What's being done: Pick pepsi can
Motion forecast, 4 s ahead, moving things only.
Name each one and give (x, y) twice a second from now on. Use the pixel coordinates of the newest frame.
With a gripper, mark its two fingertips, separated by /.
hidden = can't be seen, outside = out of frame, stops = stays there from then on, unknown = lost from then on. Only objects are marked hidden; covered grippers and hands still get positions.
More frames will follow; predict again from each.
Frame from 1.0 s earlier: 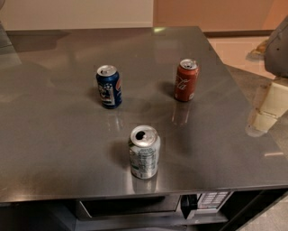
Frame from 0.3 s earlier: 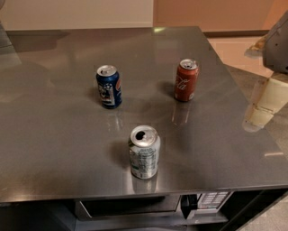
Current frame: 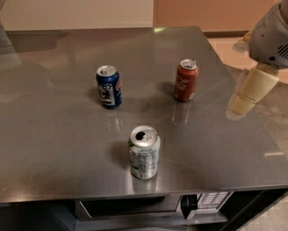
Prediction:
blue Pepsi can: (109, 87) (109, 87) (109, 87) (109, 87) (109, 87) (109, 87) (109, 88) (109, 86) (110, 78)
robot gripper: (232, 116)/(235, 48) (201, 99)/(209, 40) (175, 88)/(187, 36) (144, 90)/(158, 43) (121, 92)/(136, 48) (108, 93)/(122, 54) (102, 92)/(115, 63) (99, 88)/(110, 67) (101, 80)/(111, 60)

